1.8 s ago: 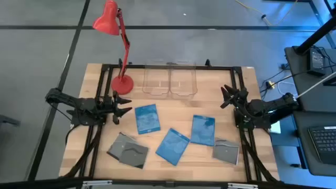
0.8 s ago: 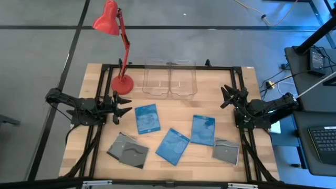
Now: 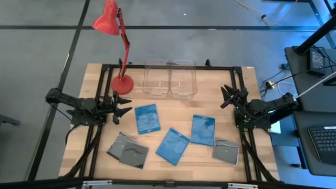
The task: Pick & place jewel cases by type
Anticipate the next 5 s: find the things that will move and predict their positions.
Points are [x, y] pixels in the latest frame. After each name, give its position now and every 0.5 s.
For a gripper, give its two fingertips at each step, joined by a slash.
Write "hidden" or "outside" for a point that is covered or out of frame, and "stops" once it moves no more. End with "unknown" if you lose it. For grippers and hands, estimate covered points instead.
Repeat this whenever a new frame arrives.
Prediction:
robot's left gripper: [132, 102]/[132, 108] [132, 102]/[132, 108] [132, 102]/[132, 108] [132, 102]/[132, 108] [132, 100]/[133, 107] [132, 100]/[133, 107] [127, 95]/[127, 101] [129, 93]/[128, 98] [142, 98]/[144, 104] [143, 113]/[145, 116] [141, 117]/[144, 119]
robot's right gripper: [222, 87]/[224, 85] [222, 87]/[224, 85] [222, 87]/[224, 85] [221, 87]/[223, 85] [222, 86]/[224, 84] [221, 86]/[223, 85] [218, 90]/[219, 89] [219, 89]/[220, 87] [211, 91]/[212, 88] [185, 111]/[187, 108] [165, 120]/[167, 117]

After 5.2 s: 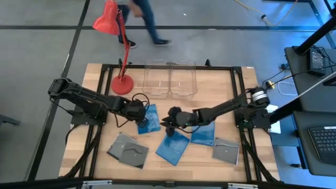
blue jewel case: [148, 119] [148, 119] [148, 119] [148, 119] [148, 118] [148, 120] [148, 121] [149, 120] [149, 120] [148, 124] [142, 140]
robot's left gripper: [138, 117]/[143, 121] [132, 122]/[139, 125] [136, 126]/[143, 126] [137, 126]/[144, 126] [141, 124]/[147, 124] [141, 128]/[147, 129] [142, 127]/[148, 128] [143, 126]/[148, 127] [143, 126]/[148, 127] [144, 127]/[149, 128] [154, 124]/[156, 124]
robot's right gripper: [160, 124]/[162, 121] [159, 126]/[161, 123] [160, 123]/[163, 121] [159, 125]/[162, 123] [158, 127]/[161, 125] [160, 127]/[162, 125] [160, 128]/[162, 126] [160, 130]/[162, 127] [160, 131]/[162, 128] [161, 132]/[163, 130] [158, 134]/[160, 132]

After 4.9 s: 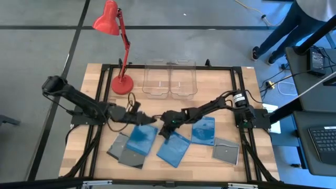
blue jewel case: [142, 139] [142, 142] [143, 142] [143, 141] [142, 141] [143, 140] [144, 141] [144, 141] [147, 140] [148, 137] [151, 118]
robot's left gripper: [155, 123]/[157, 122] [152, 131]/[153, 132] [152, 134]/[152, 137] [140, 141]/[143, 144] [127, 134]/[132, 137] [125, 133]/[131, 136] [132, 135]/[138, 138] [133, 134]/[139, 137] [143, 139]/[147, 142] [146, 139]/[146, 139] [149, 127]/[149, 127]
robot's right gripper: [159, 135]/[161, 132] [160, 135]/[160, 131] [156, 135]/[155, 130] [157, 146]/[156, 141] [152, 151]/[150, 146] [150, 151]/[148, 148] [152, 152]/[150, 148] [152, 152]/[150, 148] [152, 151]/[150, 147] [154, 147]/[152, 143] [160, 137]/[158, 133]

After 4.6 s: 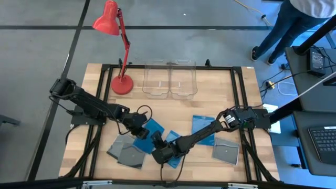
blue jewel case: [149, 136] [151, 113] [154, 90] [156, 83] [158, 81] [160, 78] [160, 78] [160, 78] [161, 80] [157, 84] [157, 84]
robot's left gripper: [146, 138]/[146, 138] [150, 122]/[150, 122] [153, 93]/[154, 93] [149, 80]/[149, 80] [155, 77]/[155, 77] [159, 81]/[159, 81] [159, 79]/[159, 79] [159, 81]/[161, 81] [157, 78]/[160, 78] [154, 75]/[156, 75] [159, 95]/[160, 97]
robot's right gripper: [155, 146]/[153, 142] [162, 133]/[161, 129] [170, 121]/[170, 116] [182, 122]/[183, 116] [184, 123]/[184, 118] [182, 123]/[183, 118] stops

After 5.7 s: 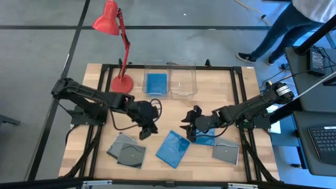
blue jewel case: [203, 130] [203, 130] [203, 130] [203, 130] [203, 130] [203, 130] [203, 130] [203, 130] [202, 130] [199, 129] [195, 128]
robot's left gripper: [157, 130]/[157, 133] [171, 135]/[171, 138] [190, 126]/[191, 128] [190, 124]/[191, 126] [189, 123]/[192, 126] [188, 122]/[193, 125] [187, 120]/[192, 122] [187, 119]/[192, 121] [189, 124]/[194, 123] [189, 124]/[194, 123] [185, 121]/[191, 121]
robot's right gripper: [180, 127]/[182, 122] [195, 128]/[198, 124] [217, 126]/[220, 123] [216, 126]/[218, 122] [213, 128]/[216, 124] [212, 130]/[216, 123] [219, 134]/[222, 128] [216, 138]/[218, 131] [213, 136]/[214, 129] [210, 136]/[211, 129] [206, 136]/[207, 129]

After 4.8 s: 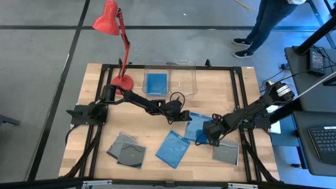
robot's right gripper: [209, 136]/[210, 129] [202, 135]/[203, 128] [199, 134]/[200, 127] [198, 134]/[199, 127] [197, 133]/[199, 126] [197, 133]/[199, 126] [197, 133]/[199, 126] [207, 134]/[208, 127] [206, 137]/[208, 130] stops

